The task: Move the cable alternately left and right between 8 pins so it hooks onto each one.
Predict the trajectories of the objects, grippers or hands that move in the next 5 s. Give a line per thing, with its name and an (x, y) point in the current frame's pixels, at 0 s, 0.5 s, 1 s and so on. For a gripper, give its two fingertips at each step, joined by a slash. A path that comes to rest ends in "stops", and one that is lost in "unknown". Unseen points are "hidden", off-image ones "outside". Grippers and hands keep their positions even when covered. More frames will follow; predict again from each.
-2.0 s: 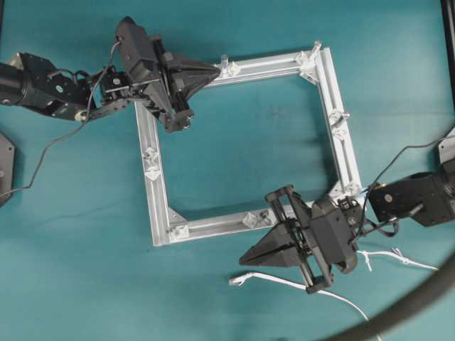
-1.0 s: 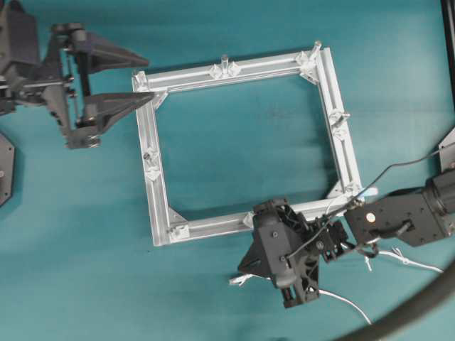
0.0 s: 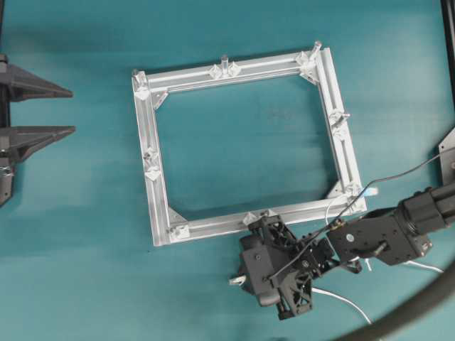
white cable: (360, 283) (363, 283) (369, 274) (360, 262) (347, 256) (340, 257) (336, 260) (328, 261) (319, 258) (309, 251) (310, 248)
left gripper: (73, 94)/(75, 129) (70, 100)/(72, 134) (65, 103)/(67, 137) (58, 107)/(60, 141) (56, 108)/(58, 142) stops
right gripper: (238, 275)/(242, 286) (248, 278)/(251, 285) (292, 246)/(294, 254) (273, 190)/(271, 195) (241, 170)/(237, 175) (217, 195)/(214, 200) (195, 245)/(193, 250) (167, 274)/(165, 280) (137, 268)/(134, 274) (113, 222)/(109, 226) (145, 196)/(141, 200)

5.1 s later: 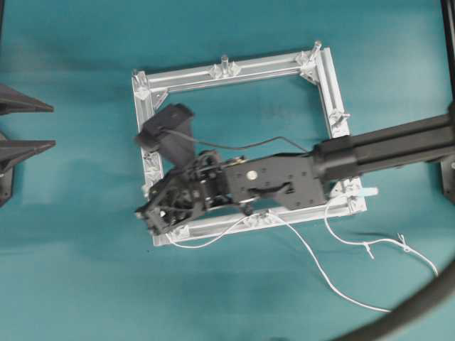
white cable: (310, 247) (313, 245) (298, 231) (287, 224) (277, 219) (268, 213) (263, 208) (258, 205) (253, 202) (244, 194) (232, 183)
right gripper: (152, 190)/(148, 195) (190, 176)/(186, 180) (192, 132)/(188, 136) (164, 101)/(160, 105) (136, 90)/(132, 94) (114, 74)/(110, 79) (111, 58)/(106, 62) (122, 52)/(118, 56) (136, 48)/(132, 52) (158, 86)/(153, 90) (174, 113)/(170, 117)

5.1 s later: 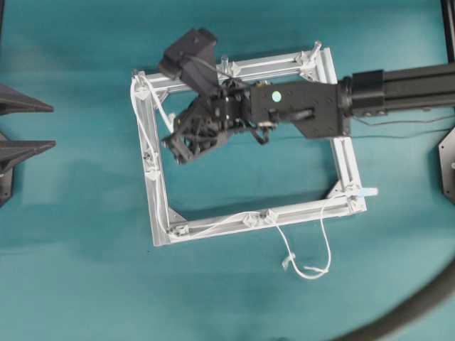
white cable: (229, 181) (222, 177) (222, 170) (225, 162) (225, 152) (225, 148) (225, 146) (225, 143) stops
right gripper: (178, 119)/(173, 123) (181, 149)/(176, 154) (221, 137)/(216, 141) (270, 106)/(266, 110) (301, 71)/(297, 75) (315, 58)/(311, 62) (325, 52)/(320, 56) (328, 40)/(324, 45) (332, 28)/(327, 33) (334, 34)/(330, 39) (328, 51)/(326, 55)

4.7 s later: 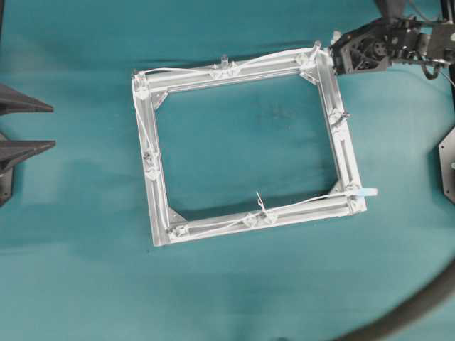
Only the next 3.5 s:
right gripper: (334, 45)/(331, 49) (323, 56)/(322, 60) (325, 69)/(325, 73) (327, 82)/(327, 86) (343, 76)/(343, 80) (354, 90)/(349, 116) (381, 104)/(381, 134) (390, 125)/(392, 152)

